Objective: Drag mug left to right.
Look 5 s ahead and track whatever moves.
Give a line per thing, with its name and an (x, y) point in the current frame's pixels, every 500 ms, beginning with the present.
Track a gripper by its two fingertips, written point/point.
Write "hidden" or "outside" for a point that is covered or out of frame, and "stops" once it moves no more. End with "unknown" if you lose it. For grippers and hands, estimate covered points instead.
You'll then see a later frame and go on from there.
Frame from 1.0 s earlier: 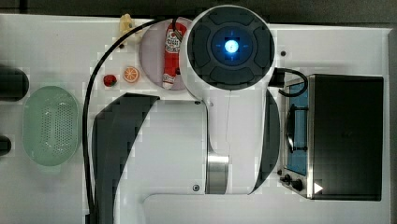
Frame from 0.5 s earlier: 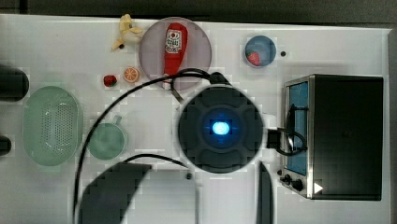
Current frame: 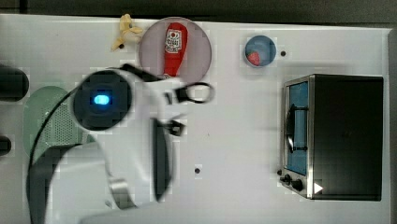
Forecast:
green mug: hidden hidden hidden (107, 140) (107, 140) (116, 139) (133, 138) (149, 136) (166, 135) (179, 135) (192, 135)
gripper: (173, 126)/(139, 111) (136, 147)/(107, 144) (136, 143)/(108, 143) (140, 148)/(120, 148) (131, 148)/(122, 148) (141, 145)/(133, 144) (156, 140)/(148, 139) (174, 136)/(165, 135) (191, 135)/(182, 134) (206, 135)/(198, 135) (216, 135)/(208, 135)

